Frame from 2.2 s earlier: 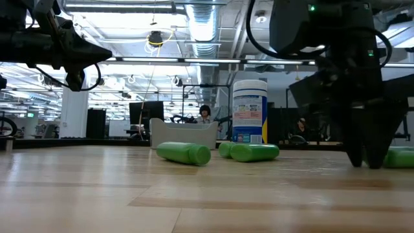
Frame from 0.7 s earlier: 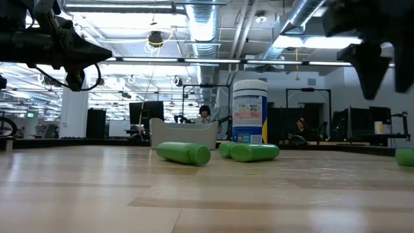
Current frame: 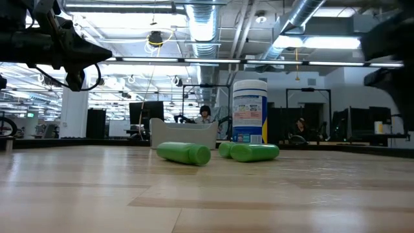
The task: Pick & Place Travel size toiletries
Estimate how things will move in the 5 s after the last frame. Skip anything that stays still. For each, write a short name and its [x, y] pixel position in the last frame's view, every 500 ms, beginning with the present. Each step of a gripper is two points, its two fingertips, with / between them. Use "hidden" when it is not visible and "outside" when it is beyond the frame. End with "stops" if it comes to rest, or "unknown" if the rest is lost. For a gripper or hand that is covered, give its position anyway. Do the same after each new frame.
green travel bottle: hidden [413, 157] [411, 148] hidden hidden hidden hidden hidden hidden hidden hidden
green travel bottle: [255, 153] [255, 153] [255, 153] [255, 153] [255, 153] [255, 153] [255, 153] [255, 153] [255, 153] [255, 153] [246, 153]
robot's right gripper: outside/[410, 131] outside outside outside outside outside outside outside [310, 43]/[294, 50] [276, 127]/[265, 124] [269, 154]/[258, 150]

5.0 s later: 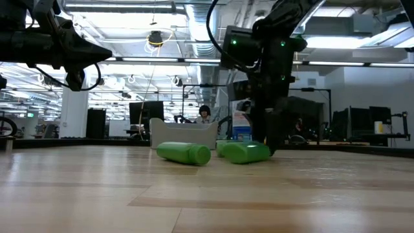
green travel bottle: [246, 153] [246, 153] [247, 153] [252, 154] [252, 154] [248, 153] [240, 152] [234, 152] [236, 136] [261, 61] hidden
green travel bottle: [237, 149] [237, 148] [228, 144] [221, 152] [221, 152] [216, 152] [207, 151] [203, 151] stops
robot's right gripper: [269, 154]/[258, 150] [261, 152]/[256, 150] [258, 115]/[254, 115] [273, 64]/[270, 65] [263, 128]/[243, 124] [267, 155]/[248, 152] [269, 154]/[250, 152] [262, 155]/[252, 154] [260, 153]/[253, 152] [279, 83]/[273, 85] outside

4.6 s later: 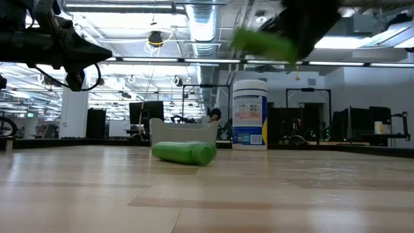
robot's right gripper: [299, 63]/[292, 66] outside outside outside outside outside outside [252, 103]/[252, 108] [224, 136]/[222, 136] [224, 158]/[223, 156] [223, 157]/[223, 157]

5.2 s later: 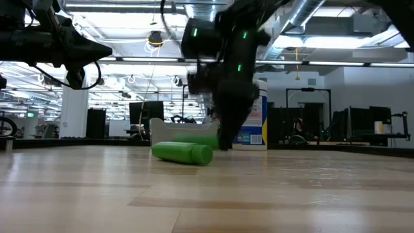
green travel bottle: [200, 142] [268, 41] hidden hidden hidden hidden hidden hidden hidden hidden hidden
robot's right gripper: [226, 148]/[226, 148] [299, 52]/[295, 58] outside outside outside outside outside [253, 30]/[264, 49] [200, 90]/[216, 102] [199, 131]/[215, 135] [196, 134]/[213, 137]

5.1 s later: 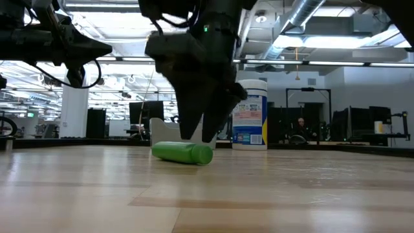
robot's right gripper: [194, 137]/[211, 140] [202, 160]/[219, 160] [211, 163]/[217, 162] [220, 142]/[224, 142] [380, 73]/[375, 76] outside outside outside outside outside outside

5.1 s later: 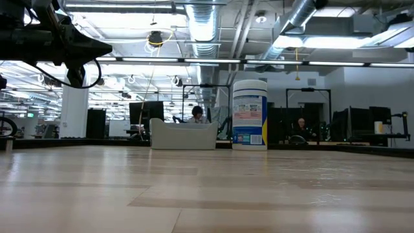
robot's right gripper: outside [313, 32]/[313, 32] [323, 52]/[323, 52] [324, 65]/[324, 65] stops

